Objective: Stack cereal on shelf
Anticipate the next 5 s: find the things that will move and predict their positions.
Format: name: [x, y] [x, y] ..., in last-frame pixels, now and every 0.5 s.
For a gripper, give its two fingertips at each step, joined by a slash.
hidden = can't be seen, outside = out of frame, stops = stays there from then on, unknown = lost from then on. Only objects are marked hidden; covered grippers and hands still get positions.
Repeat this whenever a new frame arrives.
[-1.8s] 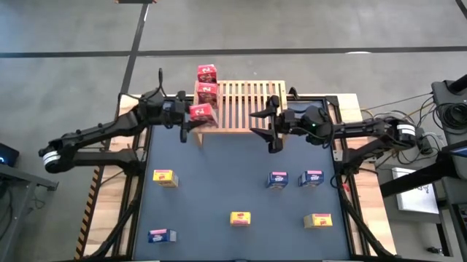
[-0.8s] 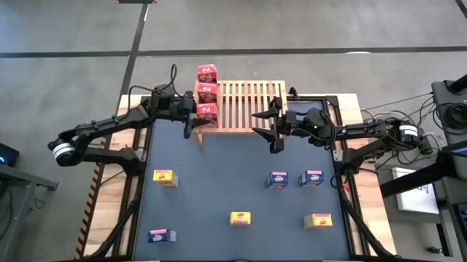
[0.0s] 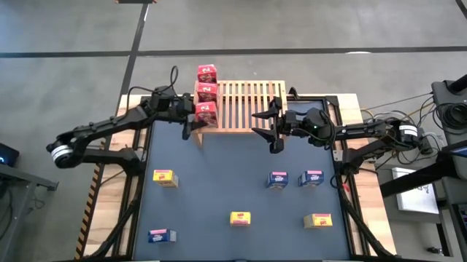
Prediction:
robot's left gripper: [207, 114]/[207, 124] [199, 114]/[200, 125] [188, 114]/[189, 125] [178, 117]/[180, 127] [172, 116]/[174, 124] [177, 119]/[178, 127] [178, 122]/[177, 130] [181, 131]/[178, 140] [183, 145]/[181, 154] [192, 158]/[188, 168] [197, 160]/[195, 171]
robot's right gripper: [253, 127]/[253, 115] [253, 127]/[253, 115] [253, 127]/[253, 115] [252, 128]/[253, 116] [252, 129]/[252, 117] [251, 132]/[251, 120] [251, 133]/[251, 121] [251, 135]/[251, 123] [258, 139]/[257, 127] [259, 144]/[257, 132] [259, 144]/[257, 133]

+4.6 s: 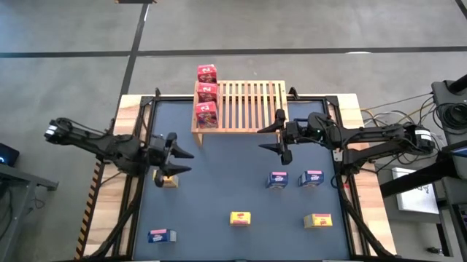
robot's left gripper: [194, 158]/[191, 169] [197, 161]/[194, 171] [186, 161]/[186, 170] [178, 171]/[180, 178] [168, 198]/[171, 208] [164, 221]/[169, 231] [164, 224]/[170, 239] [154, 238]/[157, 257] [154, 223]/[156, 242] [159, 223]/[161, 240] [161, 227]/[163, 243]

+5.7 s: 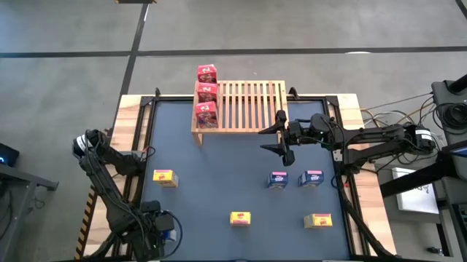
blue cereal box: [163, 235] [169, 231] [182, 211] [196, 191] [207, 175] [207, 176] [207, 176] [209, 176] [211, 176] [212, 175] [218, 156]
robot's left gripper: [163, 227]/[164, 239] [167, 228]/[167, 236] [182, 196]/[184, 204] [191, 183]/[193, 190] [197, 174]/[200, 181] [198, 174]/[201, 181] [198, 174]/[201, 181] [200, 174]/[203, 182] [202, 175]/[205, 183] [202, 171]/[207, 185] [185, 164]/[192, 183]
robot's right gripper: [260, 145]/[258, 133] [260, 145]/[258, 133] [260, 147]/[258, 136] [255, 163]/[251, 151] [239, 175]/[236, 163] [216, 180]/[213, 169] [210, 181]/[206, 167] [209, 180]/[206, 165] [210, 181]/[207, 170] [210, 179]/[208, 171] [217, 168]/[215, 159]

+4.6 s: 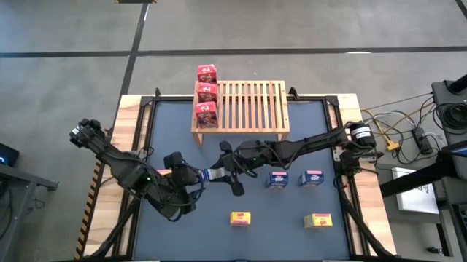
blue cereal box: [212, 174] [220, 150] [244, 107] [240, 87] [235, 81] [236, 81] [238, 82] stops
robot's left gripper: [200, 171]/[205, 188] [176, 161]/[185, 179] [170, 150]/[176, 161] [190, 172]/[190, 185] [183, 158]/[180, 172] stops
robot's right gripper: [210, 179]/[208, 170] [226, 157]/[224, 149] [256, 102]/[257, 94] [246, 88]/[247, 81] [240, 82]/[239, 76] [242, 82]/[242, 76] [242, 84]/[243, 79] [244, 86]/[244, 80] [244, 88]/[243, 80] [246, 88]/[245, 79] [253, 90]/[254, 80]

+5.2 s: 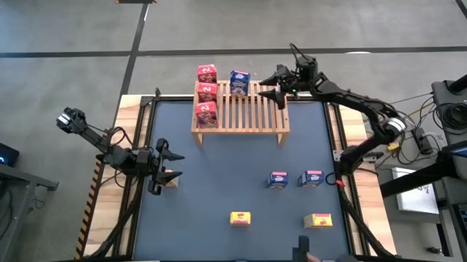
blue cereal box: [277, 180] [277, 180] [277, 180] [277, 180] [277, 180] [277, 180] [277, 180] [277, 180] [278, 180] [278, 179] [272, 169]
robot's left gripper: [184, 159]/[182, 172] [189, 161]/[188, 175] [195, 166]/[194, 179] [196, 164]/[196, 176] [198, 162]/[198, 174] stops
robot's right gripper: [258, 93]/[258, 84] [281, 122]/[279, 111] [296, 147]/[292, 135] [294, 164]/[291, 153] [293, 171]/[289, 160] [288, 174]/[286, 163] [289, 178]/[285, 163] [286, 185]/[282, 168] [281, 187]/[278, 171] [278, 183]/[277, 174] [272, 176]/[271, 168]

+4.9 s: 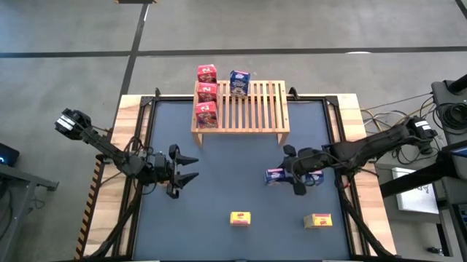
blue cereal box: [275, 177] [262, 139] [247, 103] [236, 102] [242, 96] [241, 98] stops
robot's right gripper: [275, 181]/[273, 173] [263, 143]/[263, 134] [248, 106]/[248, 98] [237, 103]/[236, 95] [242, 97]/[242, 89] [241, 100]/[241, 93] [241, 103]/[240, 93] [246, 100]/[245, 88] [268, 123]/[266, 110] [300, 149]/[300, 137] [310, 168]/[310, 157]

